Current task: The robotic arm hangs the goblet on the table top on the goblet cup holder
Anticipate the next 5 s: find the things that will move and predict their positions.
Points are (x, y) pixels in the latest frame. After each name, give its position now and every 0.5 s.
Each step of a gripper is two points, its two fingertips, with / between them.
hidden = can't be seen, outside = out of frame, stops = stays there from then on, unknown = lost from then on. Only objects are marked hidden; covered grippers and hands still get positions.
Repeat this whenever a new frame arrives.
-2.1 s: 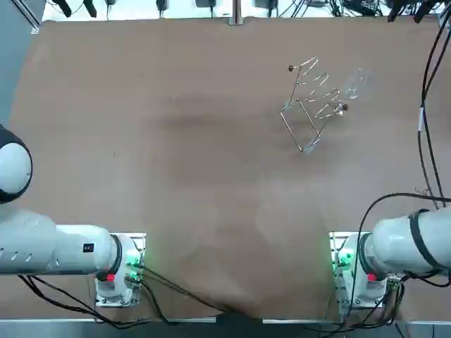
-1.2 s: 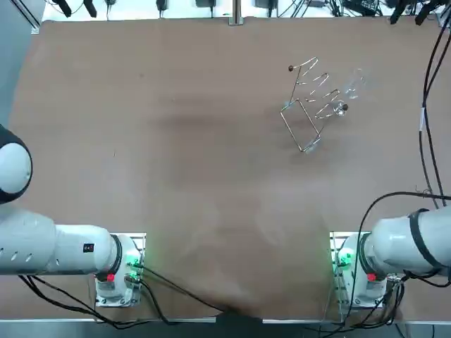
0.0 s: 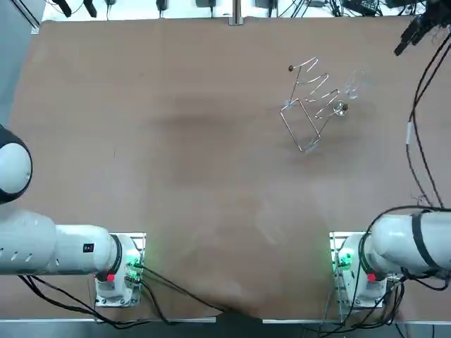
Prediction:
right gripper: (397, 54)/(413, 44) (390, 70)/(400, 63) (385, 79)/(391, 60) (378, 87)/(380, 67) (369, 94)/(370, 74) (364, 99)/(366, 79) (359, 101)/(360, 81) (354, 103)/(355, 82) (351, 107)/(352, 87) (347, 109)/(348, 88) (344, 108)/(345, 87)

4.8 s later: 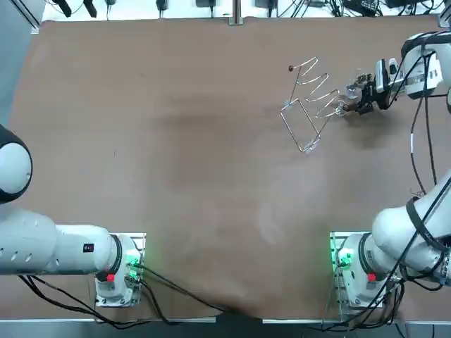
right gripper: (344, 108)/(347, 88) (343, 107)/(344, 87) (342, 107)/(343, 87) (342, 107)/(342, 87) (340, 107)/(341, 87) (339, 107)/(340, 87) (338, 106)/(339, 89) (338, 104)/(338, 93) (338, 101)/(339, 96) (339, 100)/(339, 96) (340, 98)/(341, 93)

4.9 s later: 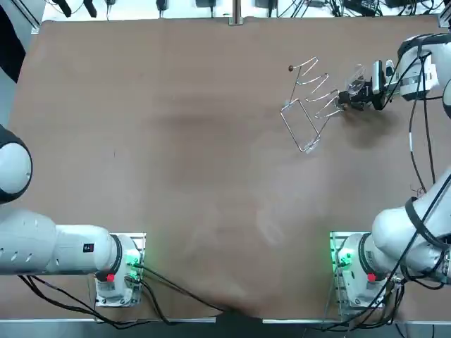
clear glass goblet: (352, 87) (357, 76) (364, 63) (364, 55) (361, 54) (363, 52) (364, 53) (364, 60) (366, 65) (364, 61) (355, 58)
right gripper: (339, 100)/(340, 96) (345, 90)/(345, 86) (355, 79)/(356, 74) (365, 69)/(366, 64) (372, 63)/(373, 59) (375, 61)/(376, 58) (374, 65)/(375, 63) (373, 72)/(374, 70) (371, 74)/(374, 75) (365, 68)/(369, 69) (351, 60)/(355, 63)

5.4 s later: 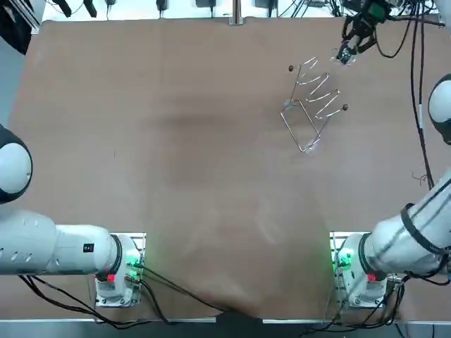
clear glass goblet: (342, 57) (333, 64) (329, 64) (325, 64) (322, 66) (320, 68) (316, 69) (312, 70) (308, 72) (307, 74) (304, 79)
right gripper: (339, 58)/(343, 61) (329, 66)/(334, 68) (325, 65)/(330, 67) (321, 64)/(325, 66) (318, 65)/(323, 68) (316, 67)/(321, 70) (313, 68)/(317, 71) (308, 69)/(313, 72) (305, 71)/(310, 74) stops

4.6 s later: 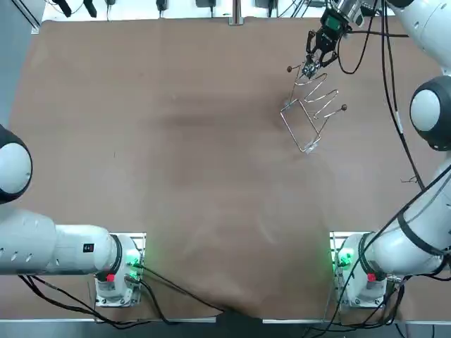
clear glass goblet: (307, 74) (304, 81) (301, 89) (307, 85) stops
right gripper: (304, 73)/(309, 75) (304, 69)/(313, 76) (304, 65)/(317, 76) (309, 55)/(324, 71) (318, 42)/(334, 60) (338, 24)/(356, 38) (362, 10)/(384, 17) (375, 15)/(398, 14) outside outside outside

